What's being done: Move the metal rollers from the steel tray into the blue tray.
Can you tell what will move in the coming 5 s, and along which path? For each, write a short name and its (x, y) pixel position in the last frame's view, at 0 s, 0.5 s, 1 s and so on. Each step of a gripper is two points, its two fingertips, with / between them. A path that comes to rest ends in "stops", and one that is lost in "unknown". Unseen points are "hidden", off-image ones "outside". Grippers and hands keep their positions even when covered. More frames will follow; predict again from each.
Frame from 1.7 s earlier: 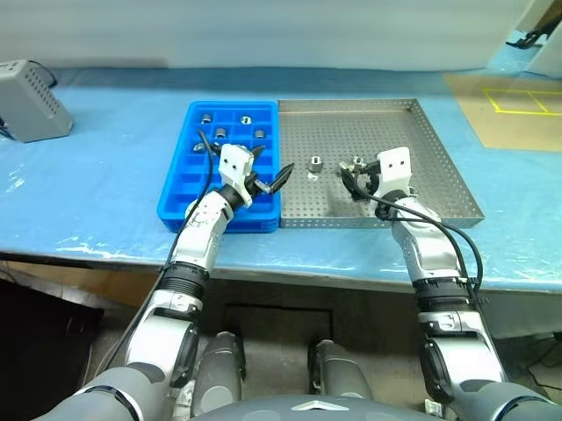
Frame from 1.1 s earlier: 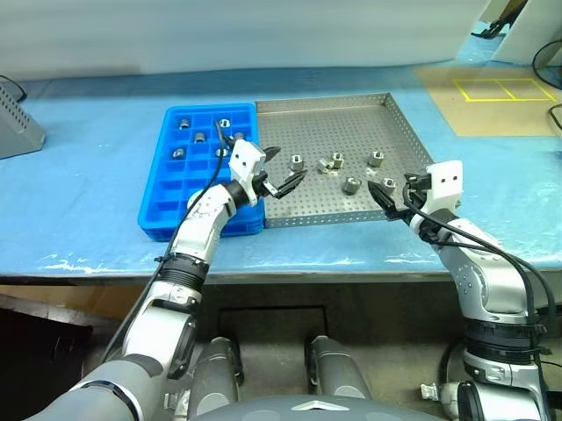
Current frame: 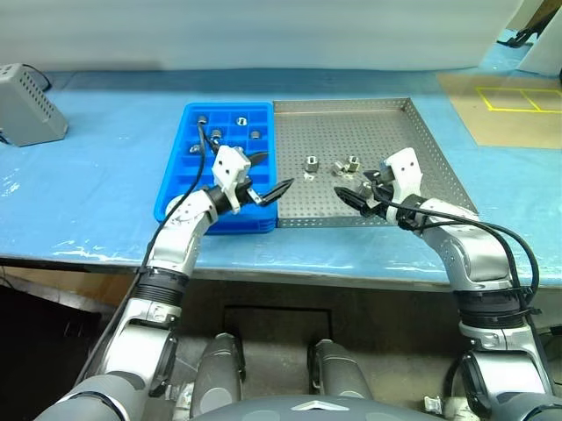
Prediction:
metal roller: (312, 164) (315, 164) (318, 164) (317, 164) (312, 163) (312, 164) (307, 163) hidden (285, 161) (292, 162) (300, 162)
metal roller: (366, 189) (369, 190) (372, 191) (372, 191) (367, 189) (366, 189) (362, 188) (348, 185) (341, 183) (347, 184) (356, 186)
metal roller: (339, 168) (342, 169) (345, 169) (345, 169) (339, 168) (339, 168) (335, 167) (320, 165) (313, 164) (319, 165) (328, 165)
metal roller: (353, 163) (356, 164) (359, 165) (359, 164) (353, 163) (353, 163) (348, 162) (333, 159) (326, 158) (332, 159) (341, 160)
metal roller: hidden hidden hidden (407, 196) (401, 193) hidden (396, 190) (383, 185) (377, 182) (382, 184) (389, 187)
metal roller: hidden hidden hidden hidden (392, 162) (392, 163) (388, 162) (371, 157) (364, 155) (371, 157) (381, 159)
blue compartment tray: (220, 166) (223, 165) (227, 164) (226, 165) (221, 166) (221, 166) (216, 166) (200, 169) (193, 171) (199, 169) (208, 167)
left gripper: (269, 153)/(294, 179) (270, 156)/(295, 181) (267, 157)/(293, 181) (287, 134)/(316, 155) (290, 153)/(317, 169) (294, 155)/(318, 166) (296, 152)/(319, 161) (290, 152)/(314, 160) (287, 120)/(321, 127) (282, 117)/(318, 124) (275, 123)/(311, 131)
right gripper: (335, 188)/(364, 173) (340, 188)/(369, 174) (357, 183)/(381, 169) (359, 154)/(394, 146) (359, 151)/(397, 145) (356, 152)/(395, 147) (358, 157)/(398, 153) (365, 170)/(406, 169) (363, 161)/(404, 159) (366, 154)/(407, 154) (371, 150)/(411, 151)

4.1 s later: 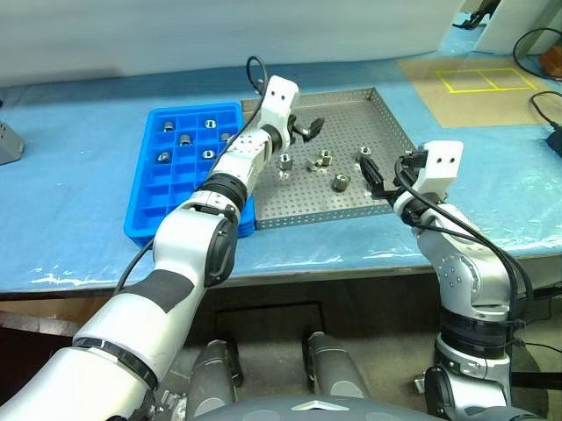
metal roller: (285, 161) (294, 162) (302, 162) (259, 167) (195, 176) (181, 178) (184, 177) hidden hidden hidden hidden
metal roller: (341, 182) (349, 184) (357, 186) hidden hidden hidden (246, 176) (247, 176) (250, 176) (254, 176) (258, 175)
metal roller: (312, 164) (321, 165) (329, 166) (287, 166) (224, 168) hidden hidden hidden (220, 166) (222, 166) (227, 165)
metal roller: (325, 158) (334, 159) (343, 160) (298, 159) (233, 159) hidden hidden hidden (227, 158) (231, 157) (236, 156)
metal roller: (376, 182) (383, 185) (391, 188) hidden hidden hidden (274, 163) (275, 164) (278, 164) (283, 163) (287, 164)
metal roller: (364, 154) (373, 157) (383, 160) (335, 153) (267, 145) (252, 144) (254, 143) (256, 143) (259, 143) (263, 143) (269, 143)
blue compartment tray: (192, 171) (201, 169) (210, 167) (162, 189) (90, 225) (74, 234) (77, 232) (80, 231) (82, 229) (87, 226) (94, 222)
left gripper: (287, 112)/(323, 119) (280, 118)/(316, 126) (274, 124)/(310, 132) (280, 130)/(314, 137) (286, 136)/(319, 142) (246, 139)/(281, 141) (201, 139)/(240, 135) (179, 148)/(219, 140) (171, 158)/(211, 148) (176, 170)/(214, 161) (193, 170)/(215, 162)
right gripper: (362, 158)/(403, 156) (367, 153)/(407, 153) (372, 149)/(412, 151) (422, 171)/(464, 178) (475, 194)/(521, 207) (473, 188)/(518, 202) (458, 183)/(502, 195) (442, 183)/(486, 190) (424, 185)/(467, 187) (414, 182)/(457, 184) (402, 181)/(444, 182)

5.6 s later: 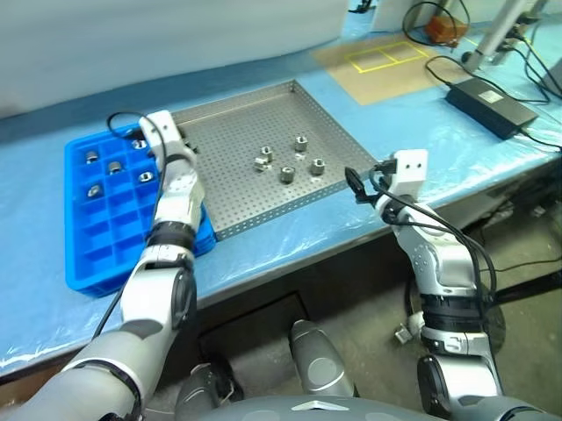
metal roller: hidden hidden (194, 153) (186, 169) (192, 163) hidden (164, 192) (129, 209) (103, 225) (107, 222) (112, 219)
metal roller: (287, 175) hidden (386, 192) (384, 191) (382, 191) (378, 190) (349, 182) (316, 176) (295, 175) (277, 159) (260, 143)
metal roller: (261, 163) hidden hidden hidden hidden hidden (324, 165) (294, 161) hidden hidden hidden
metal roller: (266, 154) hidden hidden hidden hidden hidden (333, 157) (303, 153) hidden hidden hidden
metal roller: (317, 167) (409, 190) (424, 197) (421, 196) (418, 196) (414, 193) (383, 182) (348, 171) (323, 166) (327, 166) (331, 166)
metal roller: (300, 144) (398, 162) (414, 168) (410, 167) (409, 166) (404, 164) (372, 154) (334, 146) (307, 142) (312, 142) (316, 143)
blue compartment tray: (133, 203) (226, 166) (239, 161) (236, 161) (234, 161) (230, 162) (201, 168) (166, 181) (140, 193) (145, 191) (149, 189)
left gripper: (165, 134)/(180, 129) (145, 165)/(159, 163) (188, 149)/(206, 149) (178, 166)/(195, 166) (184, 155)/(207, 154) (199, 137)/(237, 138) (272, 138)/(308, 144) (285, 156)/(318, 161) (286, 161)/(314, 166) (269, 149)/(293, 151) (252, 136)/(271, 137)
right gripper: (346, 168)/(383, 162) (312, 166)/(345, 158) (308, 165)/(342, 157) (309, 165)/(343, 157) (311, 165)/(346, 158) (329, 164)/(364, 158) (379, 167)/(417, 167) (405, 176)/(445, 180) (407, 180)/(448, 184) (385, 174)/(424, 175) (363, 168)/(400, 166)

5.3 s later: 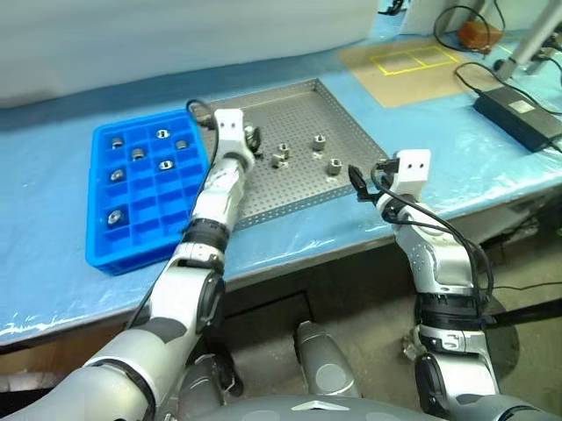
metal roller: (115, 218) hidden hidden (200, 177) (176, 185) (133, 203) (112, 217) (107, 221) (98, 227) (97, 228) (112, 218)
metal roller: (249, 133) (215, 149) (219, 147) hidden (205, 168) (164, 181) (142, 189) (138, 192) (129, 198) (129, 198) (144, 191)
metal roller: (278, 160) hidden hidden hidden (335, 163) hidden hidden hidden hidden hidden (291, 147)
metal roller: (284, 151) hidden hidden hidden (344, 155) (301, 152) hidden hidden hidden hidden (297, 135)
metal roller: (334, 167) (407, 187) (420, 191) (422, 193) (394, 182) (351, 169) (330, 165) (326, 165) (319, 164) (318, 163) (326, 165)
metal roller: (319, 143) (396, 159) (409, 162) (412, 163) (384, 154) (338, 144) (315, 141) (311, 141) (303, 141) (302, 140) (317, 142)
blue compartment tray: (152, 188) (225, 166) (236, 161) (237, 160) (213, 163) (169, 177) (148, 187) (143, 190) (135, 194) (135, 195) (150, 188)
left gripper: (241, 128)/(258, 128) (207, 149)/(224, 149) (211, 146)/(228, 145) (238, 126)/(269, 129) (290, 136)/(326, 142) (289, 153)/(323, 160) (269, 148)/(304, 153) (252, 151)/(286, 154) (255, 157)/(276, 162) (266, 155)/(280, 158) (285, 150)/(293, 153)
right gripper: (350, 165)/(385, 160) (318, 165)/(351, 158) (313, 166)/(346, 158) (321, 165)/(355, 159) (365, 171)/(401, 170) (388, 177)/(426, 178) (389, 175)/(428, 177) (390, 179)/(428, 181) (392, 178)/(431, 180) (383, 169)/(416, 175) (342, 134)/(354, 159)

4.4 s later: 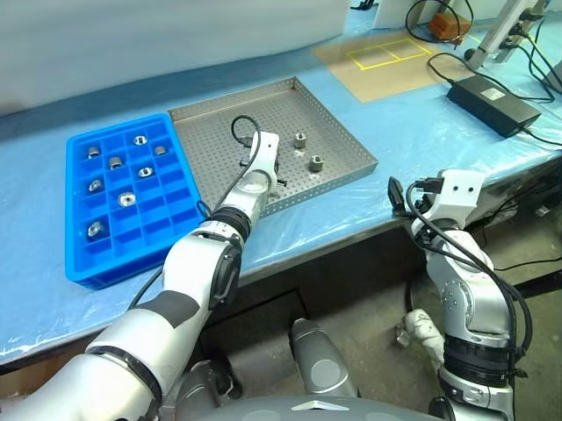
metal roller: (95, 230) (106, 222) (135, 202) (153, 191) (159, 188) (163, 185) (171, 182) (181, 178) hidden (195, 172) (194, 171)
metal roller: (126, 199) (138, 194) (166, 180) (183, 172) (189, 170) (193, 168) (201, 166) hidden (224, 160) stops
metal roller: hidden (288, 146) (303, 148) (317, 155) (322, 158) (304, 149) (276, 124) (247, 129) (230, 160) (212, 175) hidden
metal roller: hidden (293, 135) (311, 134) (326, 141) (332, 145) hidden hidden hidden hidden hidden hidden
metal roller: (316, 163) (326, 165) hidden hidden hidden hidden (406, 185) (413, 188) (421, 192) stops
metal roller: (299, 140) (310, 141) (346, 146) (367, 149) (375, 151) hidden hidden (405, 160) (410, 163) stops
blue compartment tray: (133, 196) (144, 191) (172, 177) (189, 170) (195, 168) (198, 166) (206, 164) (217, 162) (226, 161) stops
left gripper: (262, 156)/(278, 160) (282, 150)/(290, 153) (297, 152)/(304, 155) (311, 158)/(317, 161) (318, 161)/(323, 164) (299, 153)/(305, 156) (271, 128)/(279, 131) (243, 134)/(252, 136) (225, 164)/(235, 166) (208, 178)/(219, 180) (200, 169)/(223, 175)
right gripper: (392, 177)/(430, 179) (346, 136)/(359, 160) (328, 126)/(332, 154) (323, 120)/(327, 153) (326, 122)/(333, 153) (358, 116)/(358, 137) (348, 126)/(349, 141) (316, 142)/(324, 148) (299, 150)/(309, 151) (291, 157)/(301, 156) (260, 145)/(272, 142)

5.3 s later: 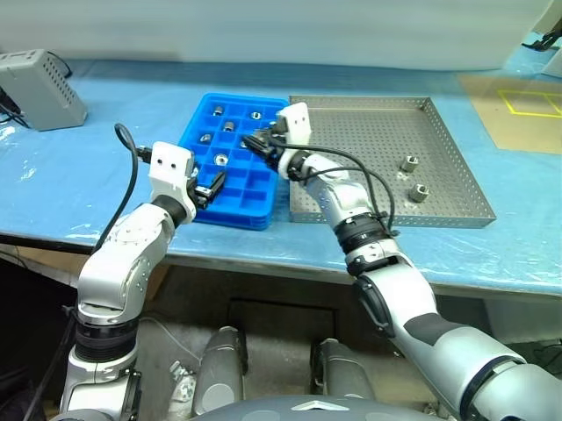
metal roller: (193, 170) (205, 168) (195, 170) (188, 173) (182, 178) (162, 186) (147, 194) (152, 193) (155, 191) hidden hidden
metal roller: (220, 160) (234, 158) (225, 159) (217, 161) (213, 167) (192, 173) (178, 179) (184, 177) (191, 175) (211, 172) (217, 174)
metal roller: hidden (217, 193) hidden hidden hidden (174, 214) (160, 222) (164, 221) hidden hidden hidden
metal roller: hidden hidden hidden (228, 182) (230, 184) hidden (191, 199) (195, 197) hidden (222, 193) (228, 196)
metal roller: (419, 193) (434, 204) (425, 201) (419, 204) (414, 210) (393, 201) (379, 200) (368, 192) (321, 149) (270, 152) (263, 161)
metal roller: (409, 163) (426, 174) (417, 170) (411, 173) (408, 177) (388, 168) (372, 168) (377, 171) hidden (409, 186) (417, 191)
blue compartment tray: (227, 160) (241, 159) (231, 160) (223, 162) (218, 168) (198, 172) (184, 177) (188, 176) (196, 175) (216, 173) (223, 175)
left gripper: (195, 164)/(225, 172) (191, 157)/(220, 172) (199, 155)/(229, 168) (198, 158)/(227, 171) (219, 151)/(248, 164) (275, 139)/(299, 153) (293, 141)/(316, 156) (278, 144)/(300, 158) (250, 147)/(273, 161) (217, 160)/(244, 172) (208, 163)/(234, 175)
right gripper: (242, 138)/(254, 134) (236, 159)/(249, 153) (225, 161)/(239, 156) (214, 166)/(236, 159) (265, 155)/(287, 141) (362, 160)/(384, 155) (374, 189)/(395, 178) (358, 183)/(375, 180) (303, 143)/(318, 140) (252, 148)/(266, 144) (246, 160)/(260, 154)

